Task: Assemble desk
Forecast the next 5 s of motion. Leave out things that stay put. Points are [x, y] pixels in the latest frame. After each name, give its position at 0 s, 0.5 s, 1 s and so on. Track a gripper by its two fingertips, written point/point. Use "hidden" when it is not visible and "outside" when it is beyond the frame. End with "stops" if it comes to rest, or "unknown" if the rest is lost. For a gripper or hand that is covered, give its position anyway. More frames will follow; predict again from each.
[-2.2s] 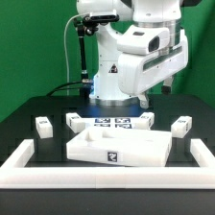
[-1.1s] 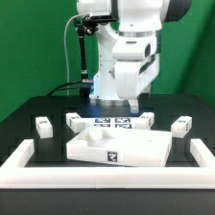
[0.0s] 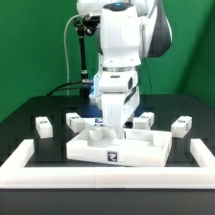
white desk top: [120, 146] [120, 146] [120, 148] [129, 152] [139, 155] [145, 158] stops
robot gripper: [121, 140]/[129, 127] [123, 138]/[128, 130] [124, 137]/[127, 133] [129, 140]/[130, 136] [134, 143]/[134, 139] [141, 145]/[141, 141] [141, 147]/[140, 141] [140, 149]/[140, 139] [141, 147]/[142, 133] [142, 136]/[148, 124] [146, 130]/[163, 120]

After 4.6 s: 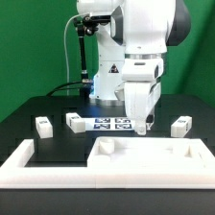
white desk leg: [182, 127] [182, 127] [182, 127] [182, 127] [182, 127] [182, 127] [182, 127] [182, 127] [181, 127] [181, 126] [178, 118]
robot gripper: [142, 134]/[149, 122] [147, 129]/[167, 119] [152, 124]/[184, 117] [154, 122]/[190, 119] [156, 121]/[191, 120] [160, 121]/[192, 120] [165, 124]/[196, 123] [164, 128]/[195, 129] [167, 130]/[189, 131] [171, 130]/[186, 131] [167, 120]/[184, 120]

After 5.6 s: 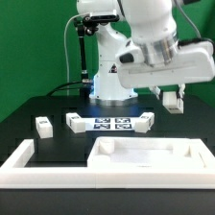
white desk leg: [173, 102] [170, 93] [171, 90] [180, 93] [190, 96] [200, 99] [197, 110] [192, 121] [193, 123] [194, 128] [194, 133]
robot gripper: [161, 99]/[179, 97] [158, 82]/[177, 79] [159, 71]/[180, 68] [166, 70]/[188, 66] [177, 73]/[200, 69] [188, 75]/[212, 73] [186, 85]/[209, 83] [181, 95]/[204, 93] [182, 97]/[205, 95] [183, 103]/[208, 100] [182, 109]/[211, 105]

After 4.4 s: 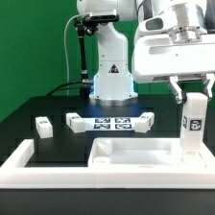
white desk leg: [194, 127] [194, 132] [193, 135] [194, 135] [194, 135] [194, 135] [194, 135] [194, 136] [195, 136] stops
robot gripper: [183, 101]/[207, 99] [182, 107]/[210, 104] [180, 112]/[213, 109] [175, 112]/[213, 108] [170, 108]/[213, 105] [172, 111]/[213, 108] [177, 114]/[210, 112] [180, 115]/[205, 114] [181, 114]/[202, 116] [182, 113]/[196, 118] [183, 111]/[194, 119]

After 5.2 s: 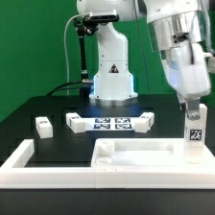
robot gripper: [183, 110]/[194, 120] [181, 112]/[211, 116] [181, 115]/[213, 115] [185, 116]/[212, 115] [183, 115]/[202, 118] [183, 115]/[200, 119] [178, 116]/[213, 120] [179, 119]/[213, 119] [183, 121]/[209, 120] [180, 122]/[205, 122] [183, 118]/[201, 123]

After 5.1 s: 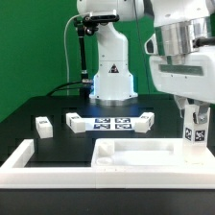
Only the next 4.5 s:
white desk top: [148, 159] [148, 159] [148, 159] [148, 159] [148, 159] [148, 159] [148, 157] [147, 155] [146, 155] [144, 157]
white desk leg: [196, 138] [195, 138] [194, 138] [194, 138] [194, 138] [193, 138] [194, 138] [196, 139] [195, 139] [190, 138]
robot gripper: [184, 117]/[200, 123] [184, 116]/[198, 126] [180, 115]/[207, 124] [177, 117]/[213, 120] [178, 122]/[213, 120] [178, 121]/[203, 122] [185, 119]/[198, 124] [193, 118]/[195, 125] [199, 117]/[193, 126] [200, 115]/[192, 125]

